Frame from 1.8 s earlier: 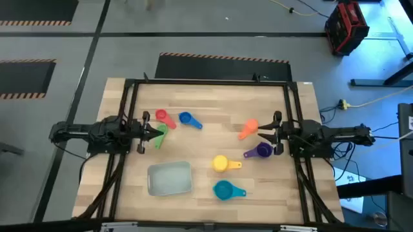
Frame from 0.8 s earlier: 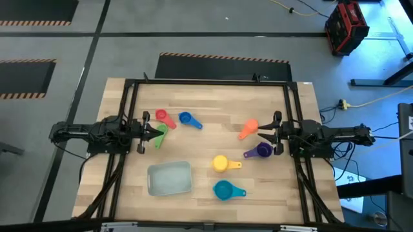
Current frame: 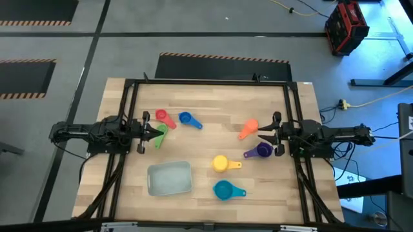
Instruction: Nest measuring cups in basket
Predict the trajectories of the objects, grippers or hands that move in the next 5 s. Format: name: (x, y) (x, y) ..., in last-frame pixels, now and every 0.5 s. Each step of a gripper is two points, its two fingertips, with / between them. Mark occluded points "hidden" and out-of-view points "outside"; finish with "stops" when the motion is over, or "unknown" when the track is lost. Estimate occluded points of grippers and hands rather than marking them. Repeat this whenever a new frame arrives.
robot's right gripper: (258, 136)/(258, 130) (258, 137)/(258, 126) (259, 141)/(257, 126) (265, 139)/(261, 122) (251, 139)/(248, 122) (231, 151)/(231, 136) (225, 176)/(227, 163) (225, 189)/(228, 175) (224, 187)/(227, 174) (225, 187)/(228, 175) (226, 184)/(227, 178)

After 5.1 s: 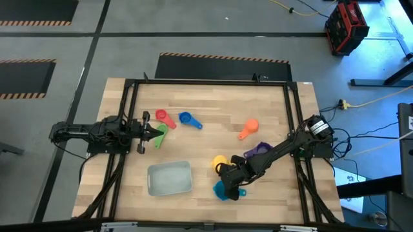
teal measuring cup: (227, 190) (228, 190) (230, 189) (229, 191) (221, 194) (201, 177) (185, 168) (172, 170) (169, 173) (172, 176) (175, 178)
robot's right gripper: (226, 184)/(227, 178) (226, 184)/(227, 179) (226, 182)/(227, 181) (226, 184)/(226, 184) (217, 185)/(217, 185) (197, 168)/(197, 168) (180, 159)/(180, 159) (164, 161)/(164, 160) (163, 166)/(163, 165) (166, 170)/(166, 170) (170, 171)/(170, 171)

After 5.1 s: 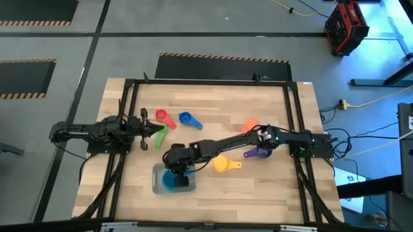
robot's right gripper: (169, 172)/(169, 171) (170, 172)/(170, 171) (170, 173)/(170, 170) (170, 176)/(169, 167) (172, 175)/(170, 166) (205, 178)/(202, 168) (227, 169)/(226, 160) (245, 164)/(245, 155) (242, 170)/(242, 160) (238, 169)/(238, 159) (236, 169)/(236, 159)

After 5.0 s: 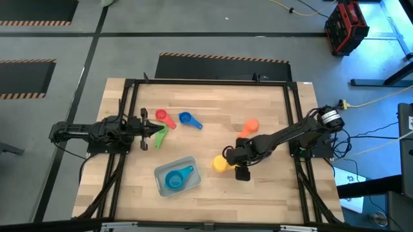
yellow measuring cup: (225, 164) (225, 164) (225, 164) (225, 164) (225, 164) (224, 162) (221, 163) (214, 163) (204, 143) (193, 122) (187, 112)
robot's left gripper: (164, 128)/(164, 128) (164, 128)/(164, 128) (164, 128)/(164, 128) (164, 128)/(164, 128) (164, 128)/(164, 128) (164, 128)/(164, 128) (164, 128)/(164, 128) (164, 127)/(164, 127) (159, 122)/(159, 125) (156, 116)/(156, 121) (158, 113)/(160, 118)
robot's right gripper: (236, 169)/(236, 159) (237, 170)/(237, 160) (237, 169)/(237, 161) (237, 169)/(237, 161) (237, 169)/(237, 161) (237, 168)/(237, 162) (234, 169)/(234, 164) (229, 166)/(229, 161) (221, 148)/(221, 144) (208, 134)/(209, 133) (200, 126)/(202, 126)

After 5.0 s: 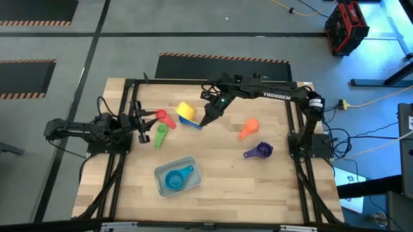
yellow measuring cup: (187, 112) (187, 111) (187, 111) (188, 112) (188, 112) (188, 112) (188, 113) (188, 113) (187, 122) (182, 136) (180, 152)
robot's left gripper: (158, 113)/(160, 118) (167, 110)/(168, 116) (175, 109)/(177, 115) (179, 106)/(181, 111) (181, 106)/(182, 108) (181, 106)/(181, 107) (181, 106)/(181, 107) (181, 106)/(182, 107) (182, 112)/(182, 113) (181, 129)/(181, 130) (177, 146)/(177, 146)
robot's right gripper: (200, 126)/(202, 126) (200, 126)/(202, 126) (200, 126)/(202, 126) (200, 127)/(201, 127) (200, 128)/(201, 127) (199, 128)/(200, 127) (199, 129)/(200, 128) (199, 129)/(201, 128) (201, 123)/(202, 121) (220, 121)/(220, 117) (230, 126)/(230, 121)

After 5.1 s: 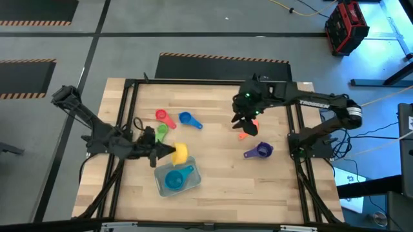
yellow measuring cup: (179, 155) (184, 172) (179, 179) stops
robot's left gripper: (177, 150)/(177, 150) (175, 176)/(175, 176) (168, 179)/(168, 179) (166, 178)/(166, 178) (166, 179)/(167, 179) (168, 179)/(170, 179) (166, 179)/(171, 179) (173, 165)/(177, 167) (185, 143)/(187, 147) (189, 135)/(190, 139) (189, 137)/(189, 142)
robot's right gripper: (233, 128)/(232, 123) (239, 136)/(238, 131) (238, 137)/(237, 132) (237, 137)/(236, 132) (237, 137)/(236, 131) (236, 136)/(235, 131) (236, 136)/(235, 131) (238, 137)/(237, 132) (238, 139)/(237, 130) (252, 146)/(256, 139) (262, 158)/(268, 151)

